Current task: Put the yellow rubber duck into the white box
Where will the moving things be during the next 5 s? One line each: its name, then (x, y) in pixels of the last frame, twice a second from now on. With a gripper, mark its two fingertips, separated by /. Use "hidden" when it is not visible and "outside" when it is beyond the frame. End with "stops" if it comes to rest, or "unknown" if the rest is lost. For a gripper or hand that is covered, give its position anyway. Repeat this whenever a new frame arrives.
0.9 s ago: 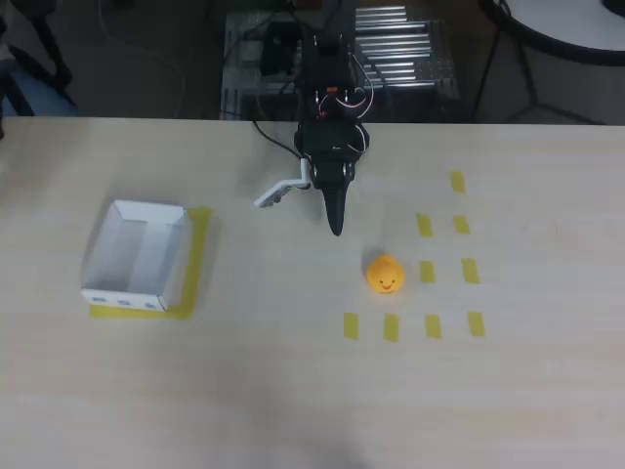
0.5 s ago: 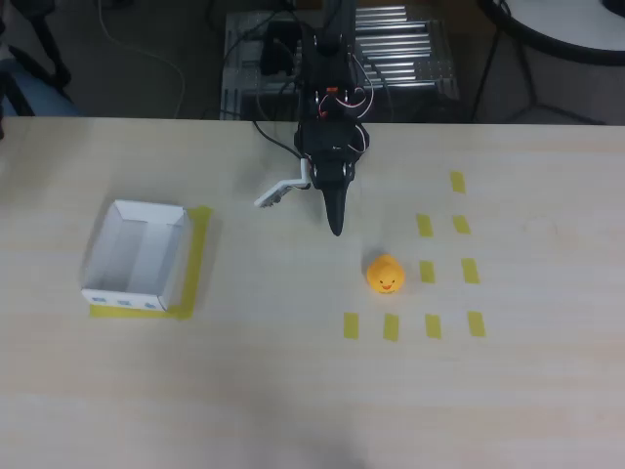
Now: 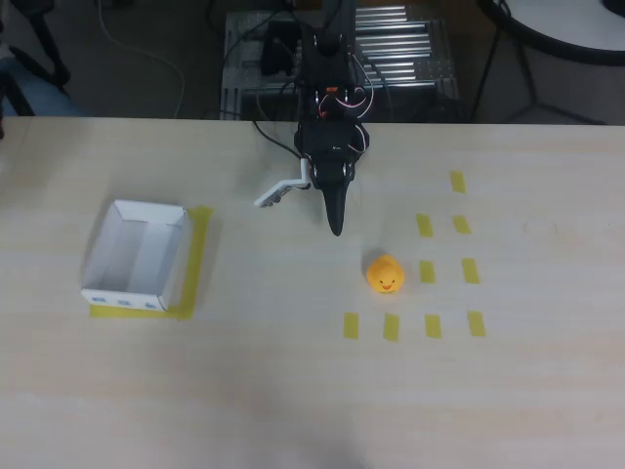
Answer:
yellow rubber duck: (385, 275) (385, 275) (385, 275) (385, 275) (385, 275) (385, 275) (385, 274) (388, 273) (380, 265) (329, 231) (186, 149)
gripper: (337, 237)/(337, 237) (337, 237)/(337, 237) (337, 237)/(337, 237) (337, 237)/(337, 237) (329, 234)/(329, 234) (339, 210)/(370, 239) (360, 239)/(400, 281) (369, 265)/(399, 301) (378, 272)/(386, 282) (330, 246)/(334, 254) (175, 147)/(170, 144)

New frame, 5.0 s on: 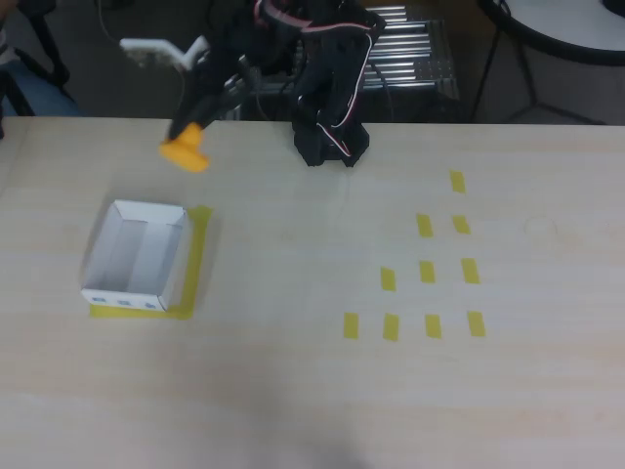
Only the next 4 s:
yellow rubber duck: (186, 149) (148, 220) (143, 231) (129, 245) (137, 245) stops
gripper: (175, 147)/(170, 144) (143, 214)/(135, 217) (139, 226)/(130, 229) (132, 228)/(108, 236) (174, 187)/(173, 186) (324, 230)/(324, 230) stops

